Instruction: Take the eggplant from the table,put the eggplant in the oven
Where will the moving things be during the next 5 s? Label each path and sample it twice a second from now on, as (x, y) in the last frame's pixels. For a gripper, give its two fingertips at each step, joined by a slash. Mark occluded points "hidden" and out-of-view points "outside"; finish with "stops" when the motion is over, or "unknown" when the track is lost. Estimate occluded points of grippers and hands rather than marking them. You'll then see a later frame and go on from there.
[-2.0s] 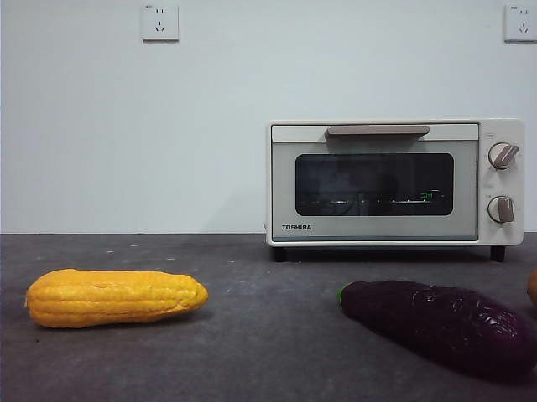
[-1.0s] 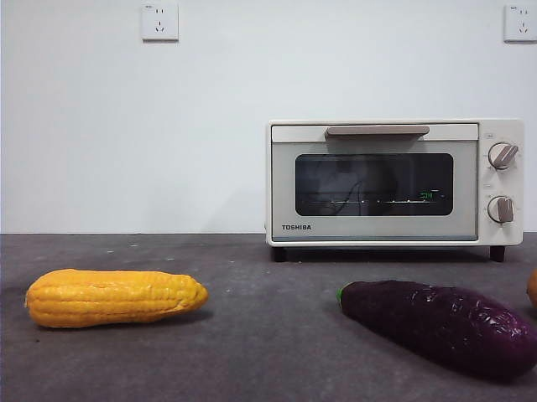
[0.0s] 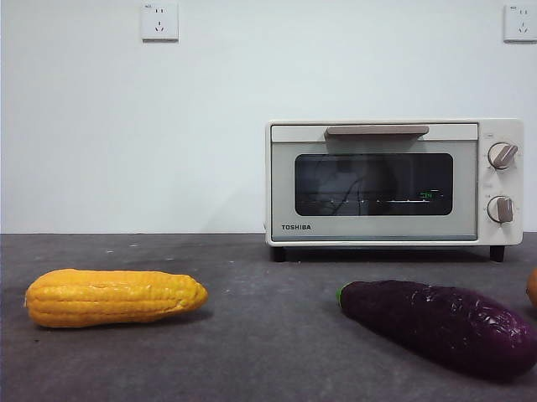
oven door with glass window: (374, 183) (374, 183) (374, 183) (374, 183) (377, 183) (382, 183) (396, 231) (401, 248) stops
left gripper: outside outside (332, 84)/(335, 80) (340, 101)/(342, 98) (361, 122)/(363, 118) (404, 134)/(407, 130) (482, 147)/(485, 142) (456, 97)/(460, 93) outside outside outside

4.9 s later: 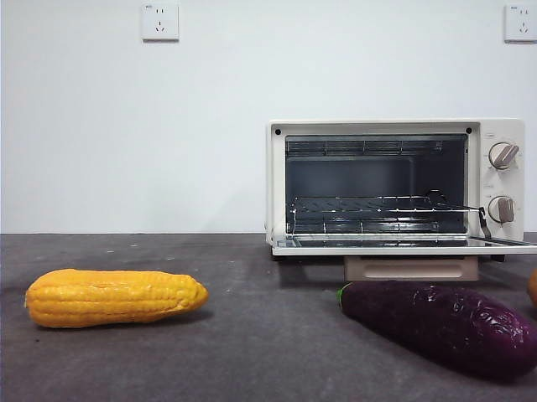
purple eggplant: (440, 328) (440, 328) (440, 328) (440, 328) (435, 312) (414, 248) (394, 165) (392, 160) (396, 174) (406, 176) (394, 190)
right gripper: outside outside outside (442, 261)/(532, 281) (451, 332)/(521, 320) (434, 263)/(508, 257) (407, 166)/(471, 174) (393, 158)/(434, 169) (390, 173)/(420, 184) (398, 174)/(427, 186) (393, 176)/(425, 192)

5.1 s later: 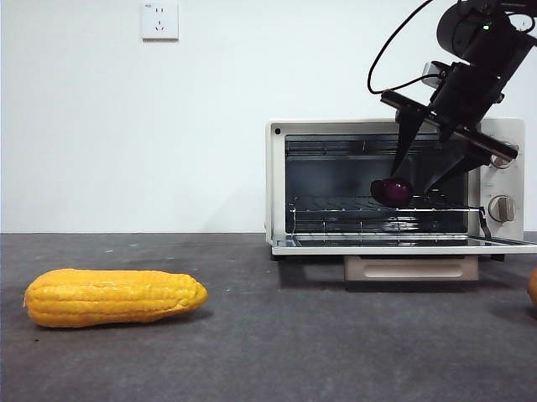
purple eggplant: (392, 193) (392, 193) (392, 193) (392, 193) (392, 193) (392, 193) (392, 192) (392, 189) (386, 183) (381, 184) (380, 187)
oven door with glass window: (401, 248) (401, 248) (401, 248) (401, 248) (401, 248) (401, 248) (401, 246) (401, 239) (391, 204) (379, 183) (374, 183)
left gripper: outside outside outside outside (149, 38)/(153, 30) (220, 184)/(223, 180) (254, 256)/(256, 252) (275, 257)/(278, 253) (292, 208)/(294, 203) (283, 171)/(285, 167) (263, 138)/(265, 133)
right gripper: (392, 176)/(425, 193) (430, 57)/(468, 78) outside outside outside outside outside outside outside outside outside

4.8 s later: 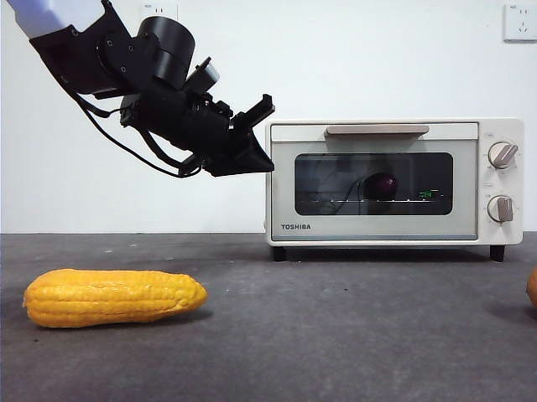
left gripper: (272, 171)/(274, 167) (249, 82)/(251, 78) outside outside outside outside outside outside outside outside outside
right gripper: outside outside outside outside outside (505, 39)/(511, 44) (455, 33)/(461, 37) (437, 21)/(442, 25) (430, 15)/(435, 19) stops

